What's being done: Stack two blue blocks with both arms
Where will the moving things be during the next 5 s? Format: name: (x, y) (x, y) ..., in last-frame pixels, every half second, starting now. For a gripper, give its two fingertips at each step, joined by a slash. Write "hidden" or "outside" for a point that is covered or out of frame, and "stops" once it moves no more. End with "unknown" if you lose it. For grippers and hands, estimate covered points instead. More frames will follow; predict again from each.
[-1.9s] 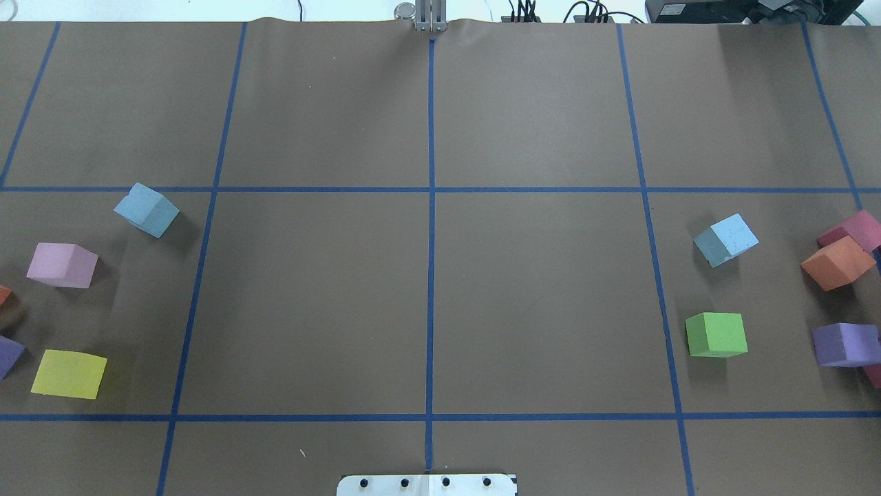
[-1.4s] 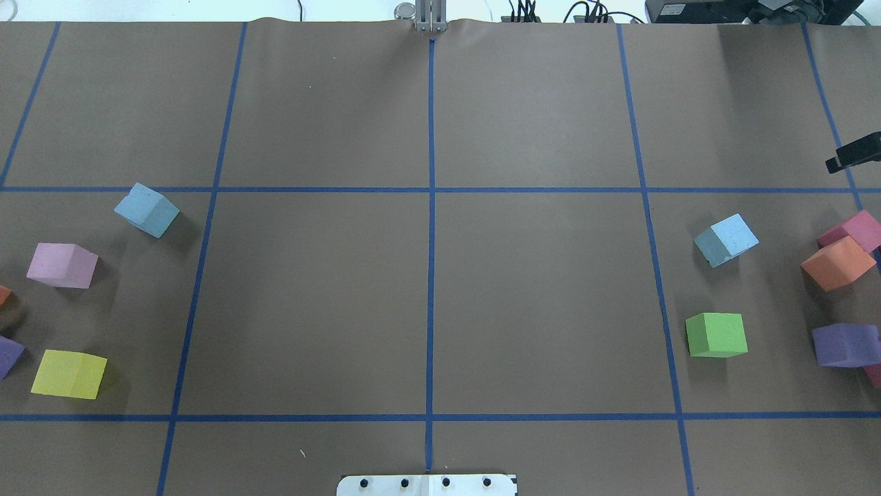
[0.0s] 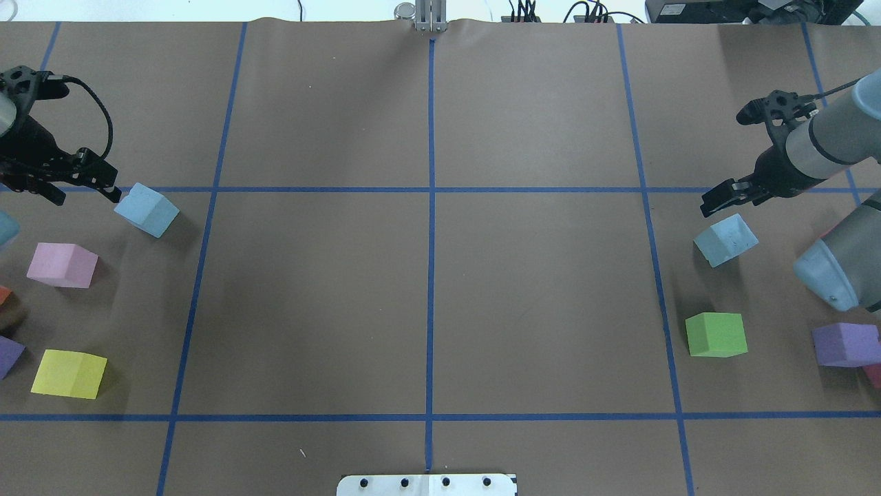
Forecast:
robot's left gripper: (64, 200)/(116, 198) (89, 204)/(139, 205) (114, 194)/(163, 200) (117, 192)/(164, 200) (108, 189)/(155, 201) (106, 191)/(153, 203) (110, 192)/(154, 204) (117, 192)/(161, 204) (118, 196)/(162, 207) (126, 206)/(170, 217) (140, 212)/(168, 218)
robot's right gripper: (705, 212)/(750, 201) (708, 228)/(753, 214) (713, 235)/(757, 219) (717, 240)/(760, 223) (715, 243)/(758, 225) (712, 250)/(754, 232) (706, 253)/(746, 235) (705, 254)/(744, 236) (704, 254)/(744, 236) (704, 255)/(743, 237) (703, 254)/(736, 239)

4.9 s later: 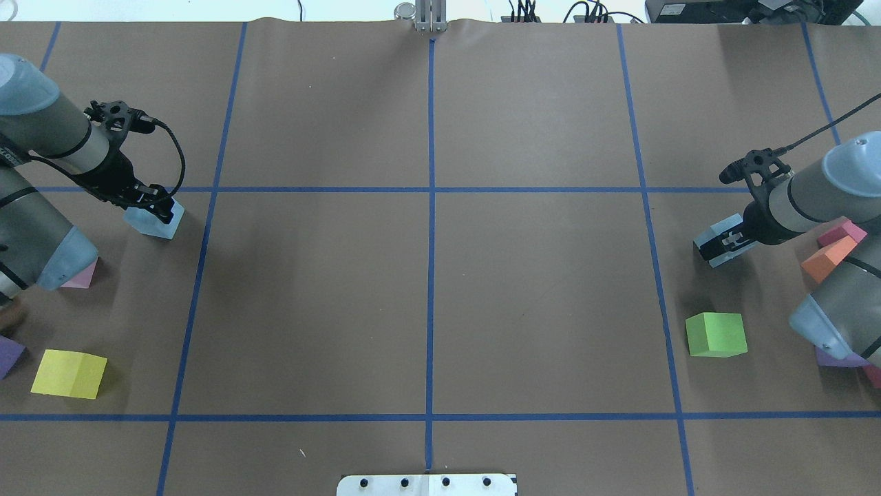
light blue block: (154, 215) (160, 212) (173, 203) (196, 183) (214, 171) (225, 170) (235, 169) (244, 168) (246, 170) (248, 170) (298, 176)
light blue block: (725, 240) (720, 236) (698, 221) (639, 197) (560, 206) (513, 215) (467, 225) (430, 236) (431, 250) stops
robot's left gripper: (136, 210)/(170, 218) (144, 211)/(169, 217) (155, 202)/(181, 206) (183, 181)/(211, 181) (202, 169)/(233, 164) (213, 163)/(244, 156) (223, 165)/(253, 156) (232, 172)/(262, 162) (233, 174)/(263, 164) (235, 174)/(264, 164) (276, 176)/(306, 166)
robot's right gripper: (704, 255)/(738, 239) (702, 251)/(726, 240) (683, 233)/(708, 222) (621, 203)/(650, 194) (530, 213)/(561, 209) (466, 211)/(497, 211) (431, 221)/(462, 223) (414, 242)/(445, 245) (416, 258)/(447, 259) (413, 253)/(449, 254) (428, 207)/(479, 211)

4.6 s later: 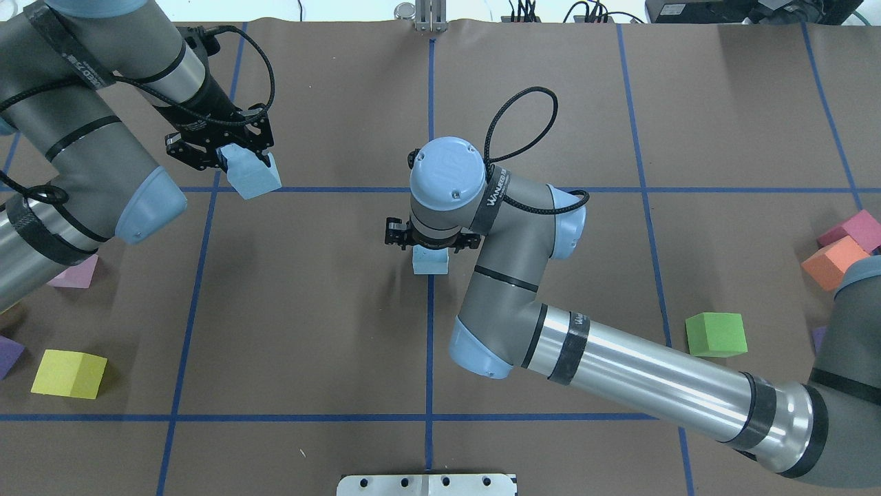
light blue block: (249, 169) (314, 178) (379, 195) (414, 216) (422, 230) (427, 235) stops
robot's left gripper: (237, 173)/(267, 163) (297, 178)/(328, 170) (379, 191)/(409, 188) (400, 213)/(430, 216) (408, 229)/(438, 232) (412, 233)/(442, 235) (410, 230)/(451, 232) (401, 221)/(455, 224) (347, 166)/(404, 163) (151, 99)/(204, 106) outside/(8, 124)
robot's right gripper: (409, 245)/(453, 247) (446, 195)/(498, 199) (507, 168)/(558, 171) (535, 164)/(586, 167) (539, 165)/(590, 167) (540, 165)/(591, 167) (540, 165)/(590, 167) (538, 159)/(589, 161) (584, 130)/(636, 128) (765, 94)/(819, 92) outside

